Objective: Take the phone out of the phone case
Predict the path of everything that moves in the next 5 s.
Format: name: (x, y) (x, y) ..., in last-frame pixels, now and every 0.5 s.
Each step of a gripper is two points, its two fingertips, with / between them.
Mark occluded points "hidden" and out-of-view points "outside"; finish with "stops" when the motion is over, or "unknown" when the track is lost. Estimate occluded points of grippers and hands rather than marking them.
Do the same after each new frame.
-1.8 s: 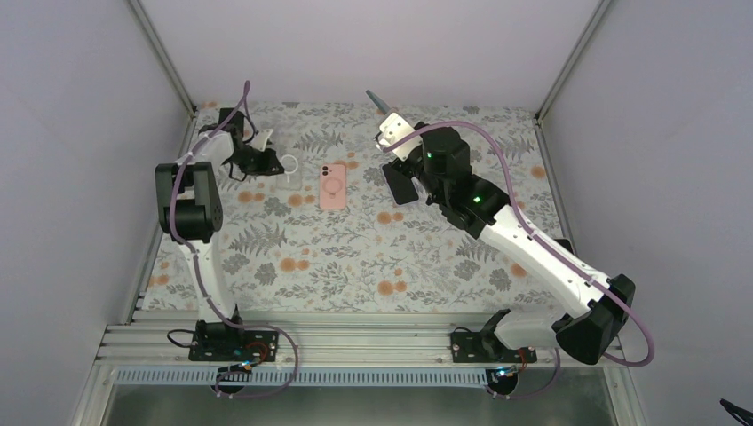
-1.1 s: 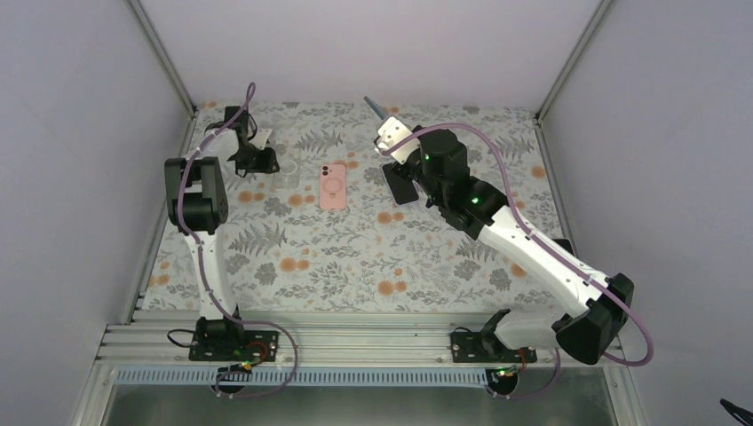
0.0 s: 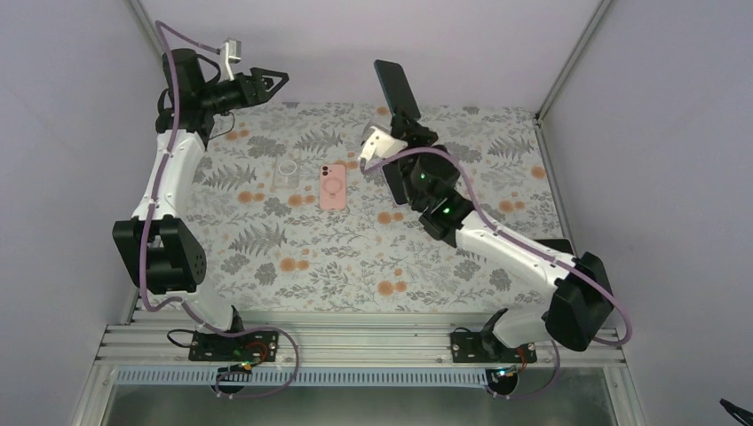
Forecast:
black phone with teal edge: (398, 91) (386, 94) (377, 100) (369, 106) (365, 106) (349, 101) (320, 119) (285, 164) (279, 204) (283, 221) (282, 221)
robot's left gripper: (272, 82)/(287, 77) (325, 95)/(332, 88) (339, 98)/(344, 93) (353, 106)/(355, 102) (357, 109)/(357, 108) (346, 106)/(346, 106) (314, 114)/(315, 114) (276, 162)/(277, 162) (272, 209)/(274, 209) (277, 224)/(278, 223) (275, 222)/(276, 220)
robot's right gripper: (397, 109)/(399, 107) (385, 120)/(386, 119) (371, 130)/(371, 129) (367, 133)/(367, 132) (364, 134)/(364, 133) (363, 137)/(366, 130) (367, 145)/(380, 130) (367, 151)/(384, 131) stops

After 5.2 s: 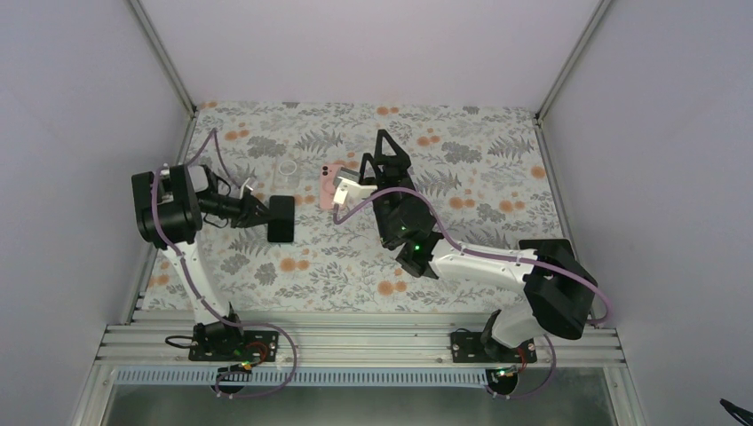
pink phone case: (333, 186) (333, 186) (333, 186) (333, 186) (333, 186) (333, 186) (338, 188) (349, 194) (349, 194) (345, 181) (345, 168)
black phone: (333, 186) (333, 186) (333, 186) (333, 186) (333, 186) (333, 186) (338, 188) (349, 194) (349, 194) (345, 181) (345, 168)
robot's left gripper: (272, 220)/(275, 217) (268, 218)/(274, 212) (244, 186)/(267, 179) (281, 156)/(312, 162) (305, 179)/(337, 185) (311, 183)/(343, 188) (320, 186)/(351, 192) (337, 188)/(360, 205) (333, 188)/(358, 204) (333, 188)/(354, 201) (330, 162)/(353, 176)
robot's right gripper: (366, 154)/(381, 132) (365, 154)/(381, 131) (364, 153)/(381, 128) (382, 127)/(415, 98) (407, 125)/(446, 98) (408, 127)/(448, 100) (408, 129)/(448, 101) stops

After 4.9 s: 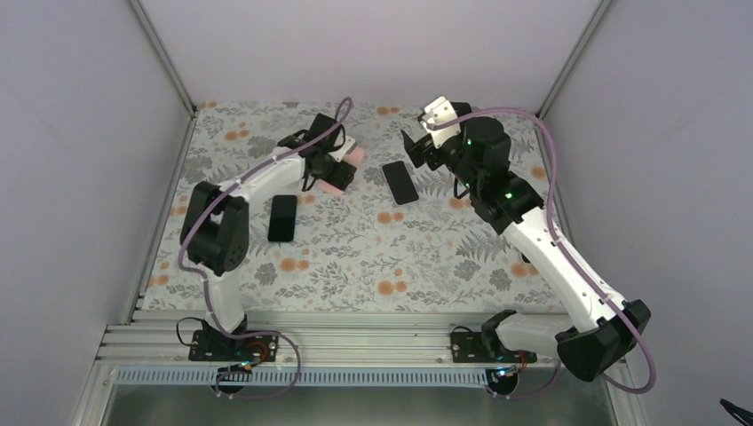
pink phone case: (342, 171) (366, 148) (393, 159) (398, 158) (404, 157) (415, 162) (413, 169) (411, 171) (412, 168) (396, 120) (391, 110)
black phone: (342, 171) (366, 148) (393, 159) (398, 158) (404, 157) (415, 162) (413, 169) (411, 171) (412, 168) (396, 120) (391, 110)
robot's left gripper: (328, 167)/(352, 180) (348, 146)/(369, 167) (373, 155)/(390, 183) (377, 154)/(393, 184) (380, 148)/(397, 180) (396, 151)/(408, 194) (404, 168)/(404, 198) (402, 175)/(402, 181) (400, 174)/(400, 178) (381, 125)/(384, 129) (360, 107)/(362, 109)
robot's right gripper: (404, 131)/(443, 104) (405, 129)/(441, 115) (411, 134)/(431, 133) (408, 148)/(417, 151) (412, 148)/(413, 148) (432, 156)/(433, 158) (431, 166)/(431, 168) (432, 165)/(432, 168) (435, 149)/(436, 173) (445, 117)/(454, 126) (445, 118)/(457, 110)

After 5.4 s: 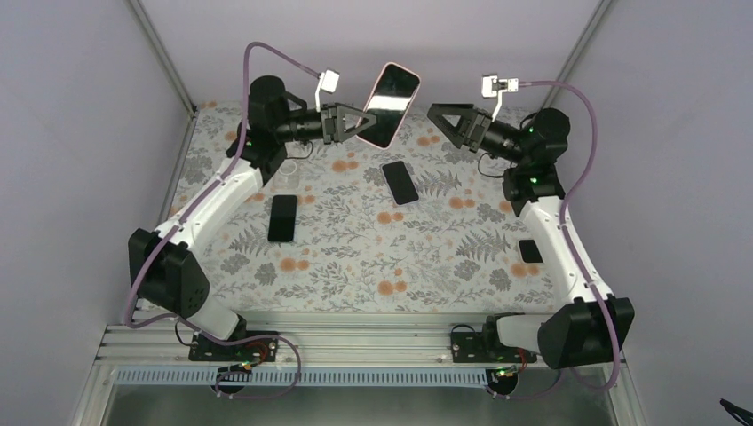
pink phone case: (388, 106) (393, 116) (402, 120) (404, 120) (414, 126) (419, 138) (420, 146) stops
black phone: (388, 106) (393, 116) (402, 120) (404, 120) (414, 126) (419, 138) (420, 146) stops
robot's left gripper: (374, 118)/(374, 119) (379, 130)/(379, 130) (391, 134)/(391, 134) (392, 133)/(393, 133) (369, 130)/(370, 138) (383, 158)/(382, 173) (388, 167)/(388, 179) (391, 169)/(391, 178) stops
robot's right gripper: (429, 112)/(432, 107) (413, 113)/(414, 115) (408, 109)/(408, 112) (410, 109)/(410, 110) (423, 112)/(423, 112) (424, 130)/(424, 129) (425, 134)/(425, 133) stops

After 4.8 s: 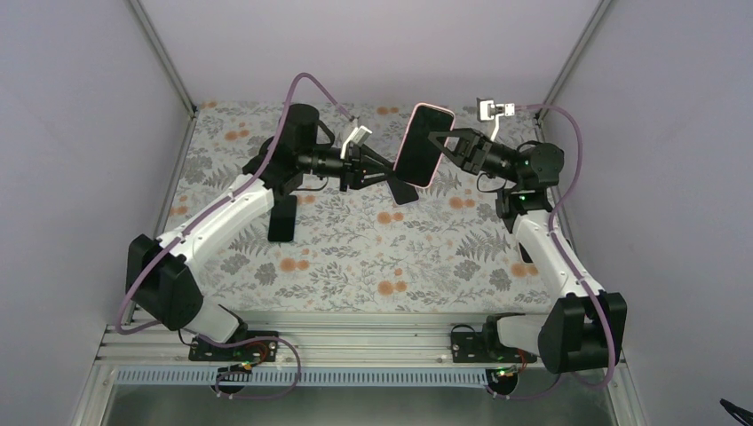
pink phone case: (424, 146) (419, 150) (414, 155) (407, 160) (402, 161) (398, 158) (393, 156) (383, 145) (371, 131) (366, 129) (365, 128)
black phone: (424, 146) (419, 150) (414, 155) (407, 160) (402, 161) (398, 158) (393, 156) (383, 145) (371, 131) (366, 129) (365, 128)
robot's left gripper: (392, 167)/(393, 173) (393, 169)/(394, 175) (391, 170)/(391, 175) (390, 170)/(389, 175) (388, 169)/(385, 174) (386, 168)/(383, 173) (384, 165)/(383, 167) (379, 156)/(379, 157) (363, 141)/(364, 140) stops
robot's right gripper: (428, 136)/(428, 135) (423, 140)/(423, 139) (417, 145)/(416, 144) (411, 152)/(411, 151) (402, 156)/(402, 154) (396, 157)/(396, 155) (392, 149)/(391, 147) (393, 148)/(392, 144) (392, 134)/(408, 115) (359, 155)/(382, 128) (353, 159)/(373, 135)

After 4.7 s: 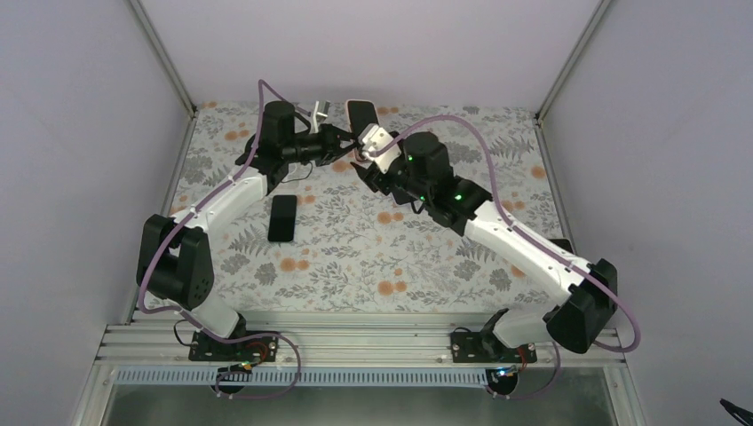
pink phone case: (365, 129) (365, 128) (366, 126) (366, 127) (365, 133) (362, 138) (360, 142) (347, 146) (338, 155) (336, 161) (333, 164)
black phone: (365, 129) (365, 128) (366, 126) (367, 126) (369, 130) (369, 131) (369, 129) (379, 111) stops
robot's left gripper: (360, 142)/(361, 140) (360, 141)/(361, 139) (361, 138)/(362, 137) (362, 136)/(363, 134) (362, 141)/(363, 139) (361, 146)/(363, 145) (355, 152)/(357, 150) (340, 153)/(342, 152) (329, 163)/(331, 162) (329, 171)/(331, 170) (324, 172)/(326, 171)
robot's right gripper: (354, 162)/(374, 137) (356, 158)/(375, 134) (362, 148)/(375, 132) (365, 143)/(368, 138) (369, 142)/(371, 140) (373, 141)/(374, 139) (380, 138)/(381, 136) (396, 124)/(397, 122) stops

